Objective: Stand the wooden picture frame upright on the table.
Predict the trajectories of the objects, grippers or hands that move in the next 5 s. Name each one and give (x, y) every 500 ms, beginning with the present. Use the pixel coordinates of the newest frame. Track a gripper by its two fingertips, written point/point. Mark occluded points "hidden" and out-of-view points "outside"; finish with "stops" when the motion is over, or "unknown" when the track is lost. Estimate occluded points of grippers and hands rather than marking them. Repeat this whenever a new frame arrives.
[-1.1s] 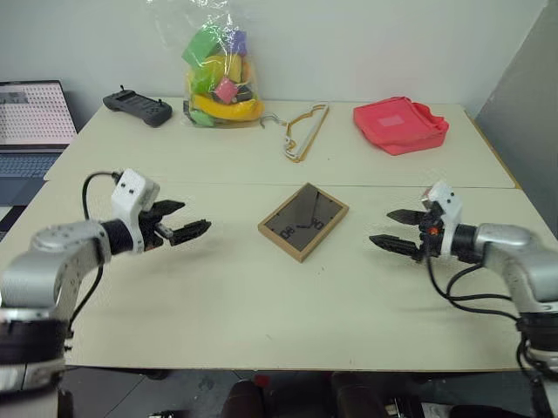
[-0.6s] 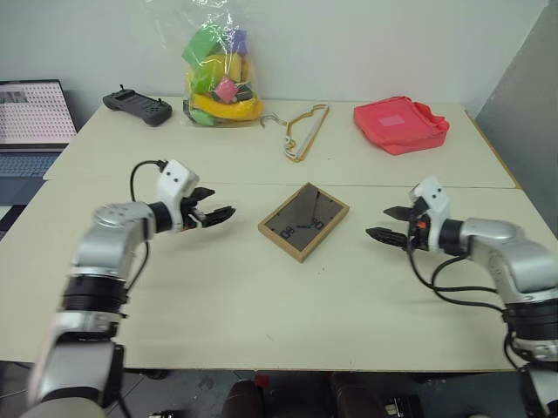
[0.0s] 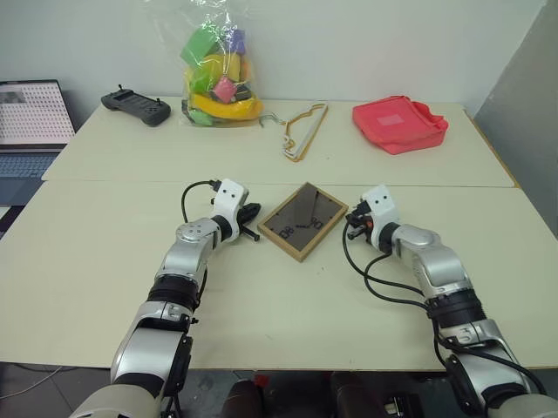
wooden picture frame: (303, 221) (301, 225) (291, 239) (286, 241) (280, 242) (267, 242) (274, 228) (284, 211) (284, 219) (285, 224) (288, 227)
left gripper: (261, 206)/(256, 215) (272, 232)/(268, 238) (263, 275)/(259, 280) (263, 271)/(258, 279) (265, 261)/(259, 274) (272, 257)/(268, 265) (278, 249)/(274, 256) (286, 236)/(282, 243) (283, 244)/(279, 251) (281, 247)/(277, 254) (284, 253)/(281, 260)
right gripper: (345, 216)/(349, 224) (327, 214)/(330, 222) (322, 245)/(325, 250) (318, 243)/(322, 249) (308, 239)/(312, 245) (300, 245)/(303, 250) (308, 216)/(308, 222) (323, 172)/(316, 185) (343, 176)/(333, 201) (354, 185)/(345, 219) (334, 190)/(329, 220)

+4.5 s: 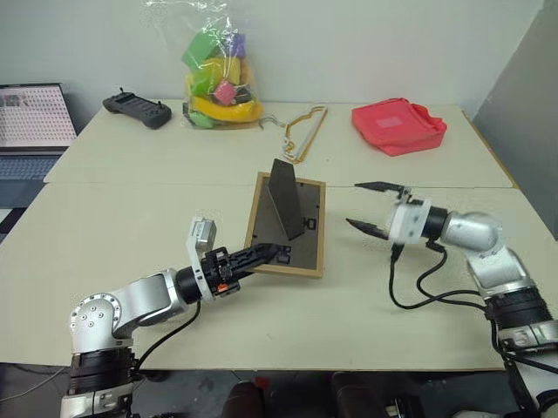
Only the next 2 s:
wooden picture frame: (285, 224) (288, 227) (291, 231) (291, 236) (283, 231)
left gripper: (281, 247)/(277, 254) (284, 253)/(281, 260) (287, 258)/(283, 265) (278, 251)/(275, 260) (230, 193)/(228, 212)
right gripper: (354, 185)/(345, 219) (334, 190)/(329, 220) (316, 195)/(316, 219) (310, 197)/(316, 216) (309, 200)/(314, 218)

